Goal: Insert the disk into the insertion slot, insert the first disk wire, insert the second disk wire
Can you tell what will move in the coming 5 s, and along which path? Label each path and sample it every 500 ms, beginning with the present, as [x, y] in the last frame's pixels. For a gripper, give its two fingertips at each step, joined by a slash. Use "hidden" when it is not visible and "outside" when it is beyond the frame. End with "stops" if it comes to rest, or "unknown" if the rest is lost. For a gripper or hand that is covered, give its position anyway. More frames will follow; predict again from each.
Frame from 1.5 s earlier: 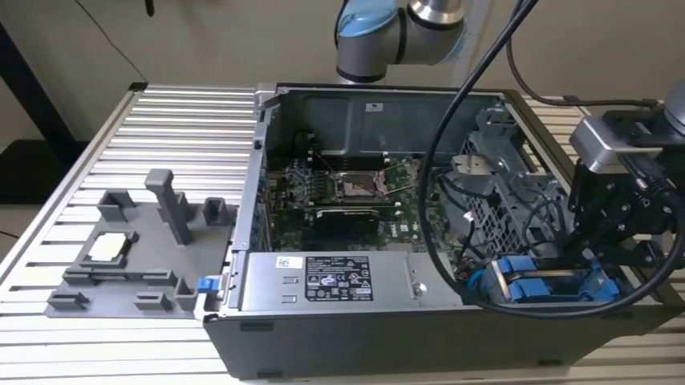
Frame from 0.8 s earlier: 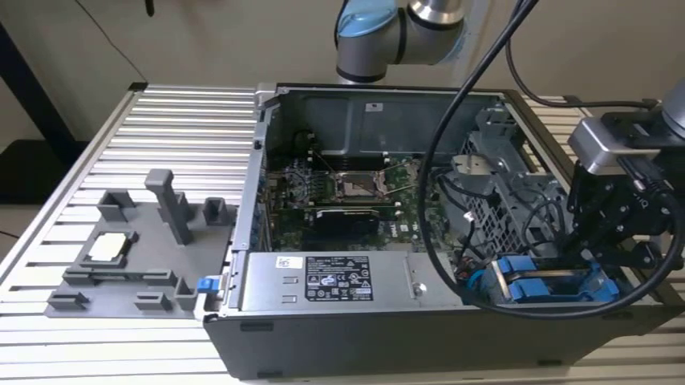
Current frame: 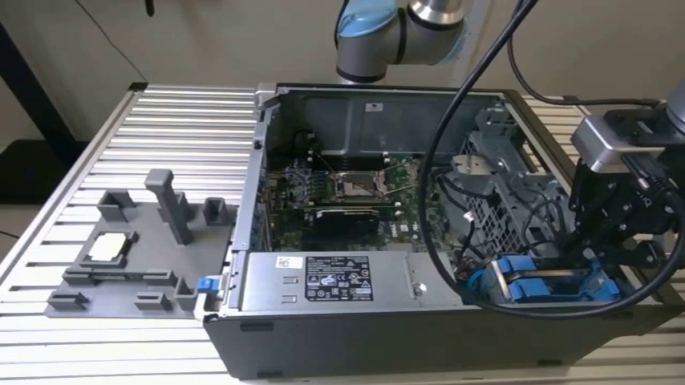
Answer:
gripper: [570, 249]/[574, 256] [567, 244]/[577, 262] [566, 241]/[579, 264] [566, 242]/[579, 265] [566, 243]/[579, 265] [571, 237]/[585, 260] [582, 224]/[597, 247] [591, 213]/[607, 236] [591, 212]/[607, 235] [584, 202]/[598, 224] [574, 190]/[588, 211]

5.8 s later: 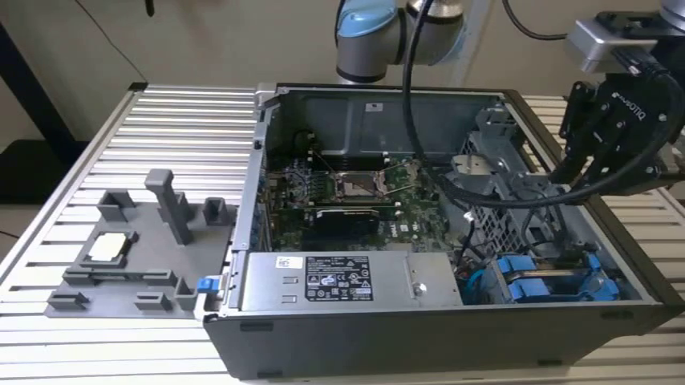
gripper: [558, 180]/[570, 200] [539, 181]/[551, 200] [521, 181]/[531, 201] [501, 182]/[511, 202] [488, 183]/[496, 202] [489, 185]/[498, 205] [490, 189]/[500, 207] [489, 188]/[499, 206] [487, 189]/[498, 206] stops

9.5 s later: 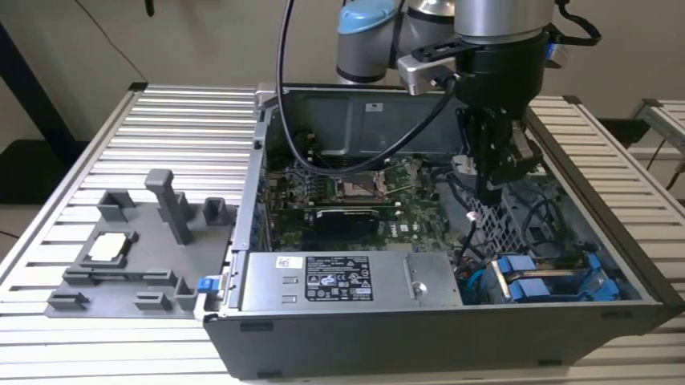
black disk wire with connector: [471, 191] [471, 191] [475, 195] [481, 200] [490, 207] [499, 214] [508, 221] [516, 227] [522, 230] stops
gripper: [487, 197]/[490, 200] [487, 197]/[490, 200] [492, 204]/[495, 207] [501, 212]/[504, 216] [511, 221]/[514, 224] [521, 229]/[525, 233] [533, 238]/[537, 242] [547, 246]/[551, 250] [555, 245]/[559, 249] [555, 245]/[559, 249] [550, 238]/[553, 242]

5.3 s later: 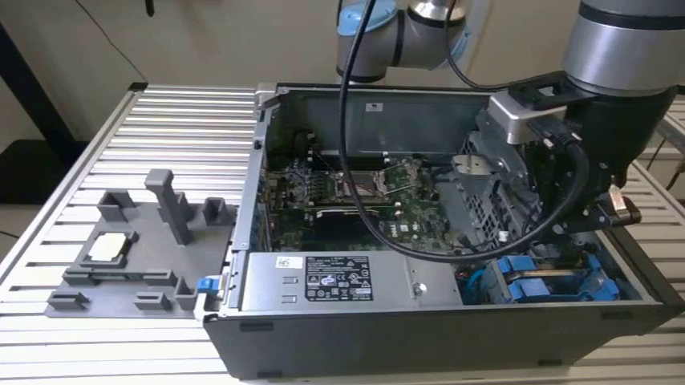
black disk wire with connector: [521, 228] [520, 229] [519, 234] [520, 243] stops
gripper: [545, 232]/[549, 236] [541, 226]/[544, 230] [548, 237]/[551, 242] [556, 250]/[559, 255] [553, 245]/[556, 250] [548, 241]/[551, 246] [545, 242]/[547, 247] [545, 242]/[547, 247] [547, 242]/[549, 247] [550, 243]/[553, 249] [552, 244]/[555, 249]

